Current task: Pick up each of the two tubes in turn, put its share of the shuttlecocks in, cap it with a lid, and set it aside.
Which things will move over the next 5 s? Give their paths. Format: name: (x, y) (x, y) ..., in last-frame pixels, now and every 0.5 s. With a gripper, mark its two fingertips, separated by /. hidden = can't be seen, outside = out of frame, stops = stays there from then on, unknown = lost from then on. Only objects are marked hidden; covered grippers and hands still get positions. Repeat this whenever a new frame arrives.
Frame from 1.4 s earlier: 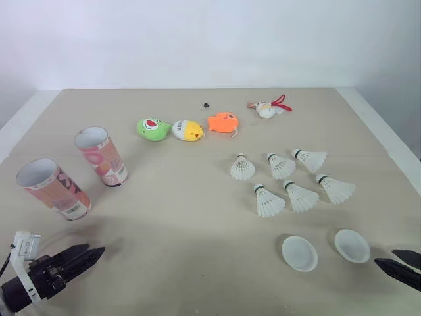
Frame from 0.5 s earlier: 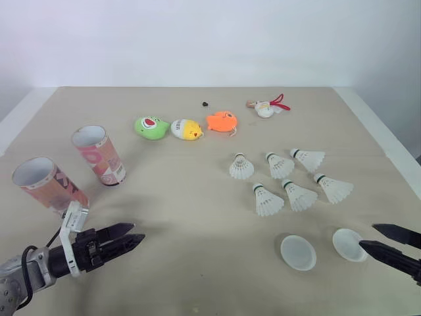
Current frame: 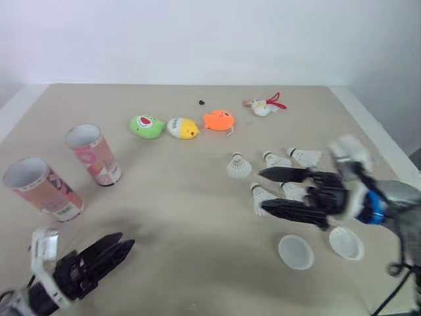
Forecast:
pink tube with dark cross pattern: (44, 190) (44, 189) (44, 188) (43, 188) (43, 186) (49, 185) (57, 192) (65, 199) (94, 201) (123, 203) (151, 205)
left gripper: (122, 233)/(135, 240) (79, 229)/(101, 231) (35, 224)/(68, 222) (20, 217)/(58, 213) (42, 203)/(77, 201) (50, 197)/(85, 196) (58, 203)/(92, 209) (66, 209)/(99, 221) (88, 208)/(112, 224) (110, 206)/(125, 227) (132, 205)/(138, 230)
right gripper: (258, 172)/(260, 205) (238, 175)/(238, 207) (217, 178)/(217, 209) (206, 180)/(205, 212) (209, 180)/(208, 212) (215, 178)/(214, 210) (221, 179)/(221, 210) (228, 179)/(228, 211) (240, 193)/(232, 221) (252, 208)/(237, 230) (264, 222)/(241, 239)

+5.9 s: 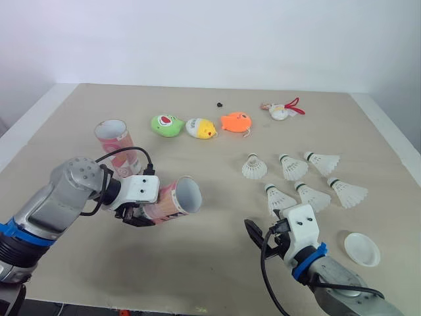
white shuttlecock: (280, 201) (280, 201) (276, 198) (260, 185) (240, 182) (219, 188) (198, 194) (191, 196) (188, 196) (185, 197) (184, 197)
right gripper: (274, 210)/(245, 220) (278, 206)/(249, 212) (272, 203)/(258, 204) (257, 193)/(253, 194) (240, 186)/(237, 195) (223, 183)/(222, 205) (206, 181)/(206, 215) (216, 177)/(211, 206) (233, 172)/(220, 192) (250, 167)/(230, 178) (245, 169)/(230, 177)

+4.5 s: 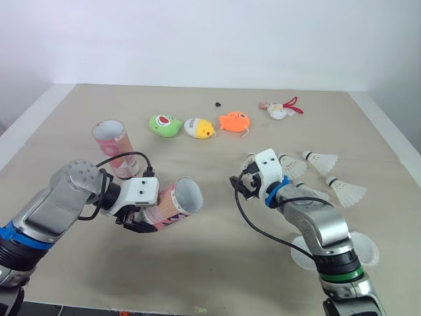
white shuttlecock: (252, 167) (246, 165) (240, 164) (234, 163) (223, 175) (206, 192) (184, 199) (182, 199) (185, 199) stops
right gripper: (250, 167)/(230, 178) (245, 169)/(230, 177) (239, 170)/(230, 176) (234, 172)/(231, 174) (226, 186)/(224, 190) (212, 201)/(209, 205) (214, 184)/(218, 226) (285, 216)/(272, 243) (301, 206)/(280, 223) (311, 201)/(282, 210) (309, 199)/(286, 203)

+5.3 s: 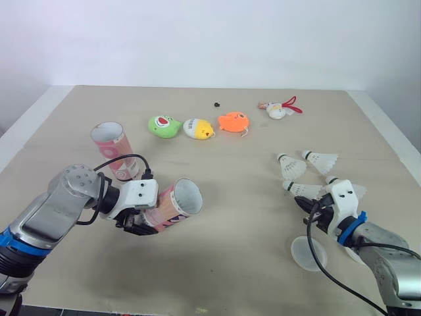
pink tube with dark cross pattern: (170, 205) (170, 205) (170, 205) (170, 205) (170, 205) (179, 204) (187, 204) (188, 203) (187, 203) (188, 202) (198, 196)
white shuttlecock: (303, 191) (263, 184) (224, 186) (202, 194) (187, 196) (195, 195) (202, 197) (203, 196) (202, 196) (202, 194) (208, 186)
left gripper: (151, 207)/(159, 232) (151, 206)/(159, 232) (151, 206)/(159, 232) (151, 206)/(159, 232) (151, 206)/(159, 232) (161, 204)/(168, 230) (168, 204)/(175, 230) (170, 203)/(177, 229) (169, 203)/(176, 228) (170, 203)/(177, 228) (186, 199)/(192, 224)
right gripper: (299, 197)/(294, 197) (262, 194)/(258, 196) (227, 197)/(224, 201) (212, 194)/(213, 213) (206, 181)/(215, 224) (228, 175)/(228, 196) (216, 191)/(217, 195) (195, 195)/(198, 200) (194, 188)/(197, 192) (206, 175)/(208, 180) (244, 173)/(244, 178)

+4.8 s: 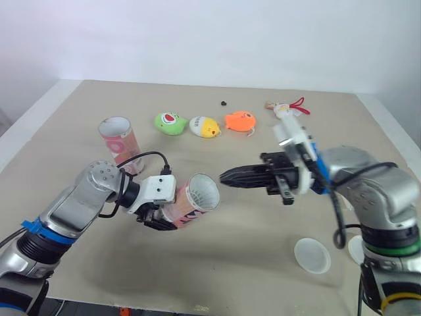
pink tube with dark cross pattern: (188, 201) (213, 187) (219, 194) (214, 198) (218, 198) (222, 199) (223, 199) (223, 198) (224, 197) (225, 197) (228, 198)
white shuttlecock: (202, 193) (217, 176) (221, 182) (217, 188) (221, 189) (224, 191) (226, 191) (227, 190) (228, 188) (228, 186) hidden
round white plastic lid: (312, 255) (309, 253) (308, 252) (307, 251) (308, 251) (309, 252) (309, 251) (307, 241) (285, 212) (255, 197) (237, 189)
left gripper: (170, 203)/(178, 228) (208, 195)/(214, 219) (217, 202)/(222, 224) (211, 205)/(216, 228) (215, 205)/(220, 227) (218, 205)/(224, 227) (220, 204)/(225, 227) (219, 203)/(225, 226) (221, 202)/(226, 225) (222, 203)/(227, 226) (225, 204)/(231, 227)
right gripper: (219, 176)/(220, 181) (280, 169)/(281, 173) (309, 207)/(309, 209) (321, 206)/(320, 210) (314, 210)/(313, 225) (307, 215)/(305, 240) (304, 222)/(302, 241) (301, 223)/(300, 228) (281, 192)/(280, 197) (248, 175)/(248, 181) (228, 171)/(228, 177)

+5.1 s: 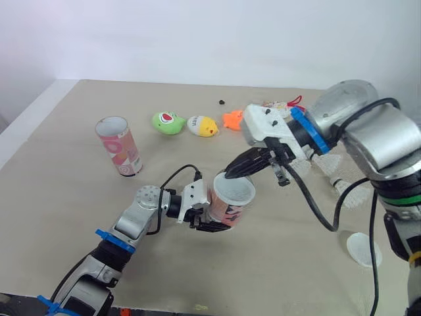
round white plastic lid: (234, 188) (232, 184) (233, 182) (238, 183) (233, 184) (230, 186) (233, 186) (232, 185) (230, 184) (229, 187) (227, 193)
left gripper: (226, 205)/(232, 227) (226, 204)/(232, 226) (225, 203)/(231, 226) (225, 203)/(231, 226) (223, 204)/(229, 226) (223, 205)/(229, 227) (224, 205)/(230, 227) (223, 204)/(229, 227) (222, 204)/(227, 226) (218, 206)/(223, 230) (209, 210)/(210, 239)
right gripper: (225, 171)/(225, 176) (222, 169)/(223, 173) (222, 165)/(224, 170) (228, 166)/(231, 170) (215, 155)/(225, 175) (210, 151)/(223, 184) (231, 162)/(236, 183) (227, 187)/(229, 191) (225, 175)/(228, 179) (235, 167)/(236, 176) (251, 190)/(249, 210)

